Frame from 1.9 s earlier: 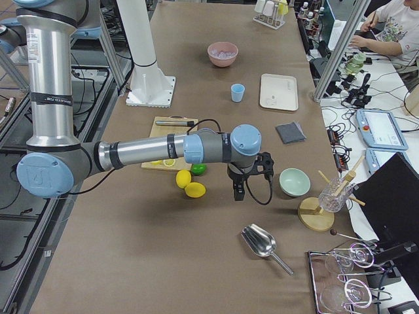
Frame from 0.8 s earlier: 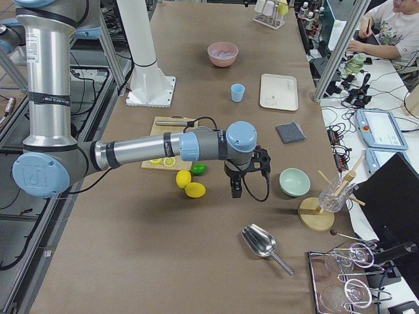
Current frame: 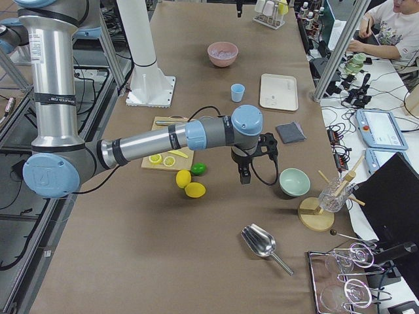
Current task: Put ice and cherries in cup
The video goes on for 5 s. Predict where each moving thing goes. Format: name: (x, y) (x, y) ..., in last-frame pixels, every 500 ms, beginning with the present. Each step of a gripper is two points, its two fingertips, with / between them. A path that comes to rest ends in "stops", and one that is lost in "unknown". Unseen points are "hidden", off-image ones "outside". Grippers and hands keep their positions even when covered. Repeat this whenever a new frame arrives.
robot's left gripper: (238, 19)/(237, 22) (228, 36)/(228, 41) (225, 45)/(225, 51) (222, 50)/(222, 56) (222, 51)/(222, 58) stops

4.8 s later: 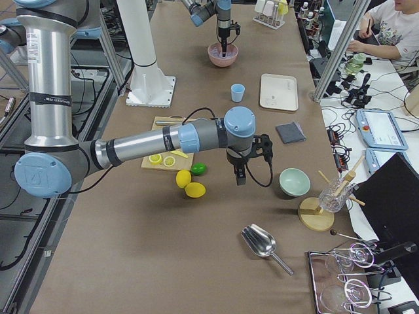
clear ice cube: (224, 56) (224, 56) (224, 55) (228, 51) (237, 55) (248, 63) (248, 71) (245, 79) (242, 81) (239, 82) (238, 83)
robot's left gripper: (223, 53)/(224, 58) (223, 54)/(223, 58) (223, 54)/(224, 57) (226, 51)/(226, 54) (239, 50)/(240, 53) (250, 59)/(250, 62) (253, 73)/(254, 76) (247, 80)/(248, 83) (243, 82)/(243, 85) stops

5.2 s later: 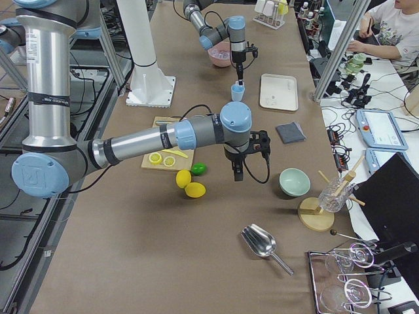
robot's left gripper: (241, 84)/(241, 87) (241, 81)/(242, 86) (241, 62)/(242, 67) (233, 49)/(234, 54) (228, 49)/(228, 54) (224, 53)/(223, 58) (222, 53)/(221, 58) (222, 52)/(220, 57) (221, 54)/(220, 58) stops

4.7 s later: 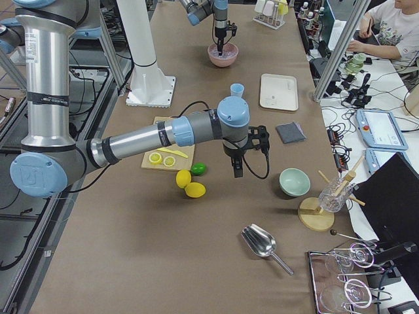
clear ice cube: (221, 55) (227, 56) (233, 57) (237, 62) (237, 74) (237, 83) (240, 84) (240, 87) hidden hidden hidden
robot's left gripper: (220, 56)/(220, 58) (221, 54)/(221, 55) (231, 48)/(230, 49) (236, 63)/(235, 65) (236, 80)/(235, 82) (237, 84)/(237, 86) (240, 84)/(240, 86) (242, 84)/(242, 87) (248, 73)/(247, 81) (251, 61)/(251, 68) (249, 41)/(248, 47)
robot's right gripper: (235, 153)/(238, 175) (235, 153)/(238, 175) (235, 154)/(238, 175) (236, 152)/(239, 174) (235, 152)/(239, 173) (234, 153)/(237, 174) (233, 153)/(237, 175) (234, 153)/(237, 174) (242, 140)/(246, 160) (252, 131)/(256, 148) (248, 129)/(252, 144)

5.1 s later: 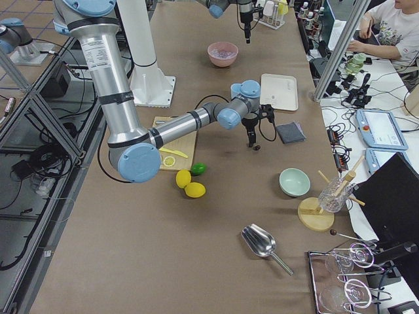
dark red cherry: (257, 147) (257, 147) (257, 147) (257, 147) (257, 147) (260, 139) (261, 115) (253, 92) (242, 83) hidden hidden
robot's right gripper: (248, 130)/(252, 144) (248, 136)/(252, 149) (248, 138)/(251, 148) (249, 141)/(252, 148) (251, 143)/(253, 148) (257, 134)/(258, 137) (258, 104)/(259, 106) (249, 85)/(250, 88) (238, 78)/(238, 80) (235, 78)/(235, 80) (235, 80)/(236, 83)

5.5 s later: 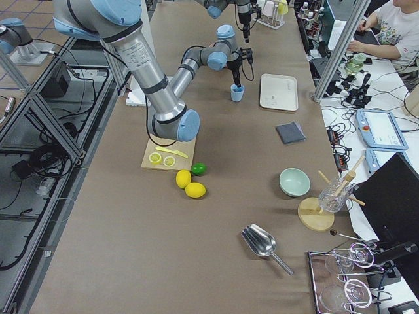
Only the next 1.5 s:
robot's left gripper: (248, 37)/(247, 44) (247, 20)/(246, 27) (241, 1)/(238, 7) outside/(230, 2)
robot's right gripper: (239, 79)/(240, 88) (249, 98)/(252, 109) (255, 128)/(262, 142) (253, 160)/(263, 175)

